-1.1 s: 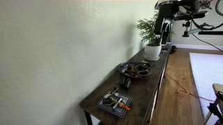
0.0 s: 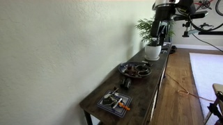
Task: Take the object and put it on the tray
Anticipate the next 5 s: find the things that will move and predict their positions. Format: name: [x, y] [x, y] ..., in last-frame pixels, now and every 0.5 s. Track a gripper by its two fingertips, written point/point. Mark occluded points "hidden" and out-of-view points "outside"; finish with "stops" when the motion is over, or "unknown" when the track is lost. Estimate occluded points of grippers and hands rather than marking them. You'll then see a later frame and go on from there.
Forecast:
gripper: [160, 45]/[154, 46] [155, 54]/[146, 57] [154, 57]/[145, 60] [154, 58]/[145, 62] [150, 64]/[140, 68] [146, 69]/[135, 73] [144, 72]/[132, 75] [144, 73]/[132, 76] [144, 76]/[132, 78] [143, 79]/[131, 81] [140, 81]/[128, 83]

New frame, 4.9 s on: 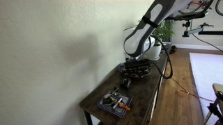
black oval key fob: [128, 83] [128, 83] [128, 83] [128, 84] [128, 84] [128, 83] [127, 78] [128, 69] [129, 67] stops
gripper: [140, 80]/[128, 83] [139, 81]/[127, 83] [136, 81]/[124, 83] [134, 82]/[122, 84] [133, 84]/[125, 85] [132, 84]/[126, 85] [130, 80]/[124, 81] [131, 70]/[126, 71] [133, 66]/[127, 66] [133, 65]/[128, 65] [132, 67]/[127, 67]

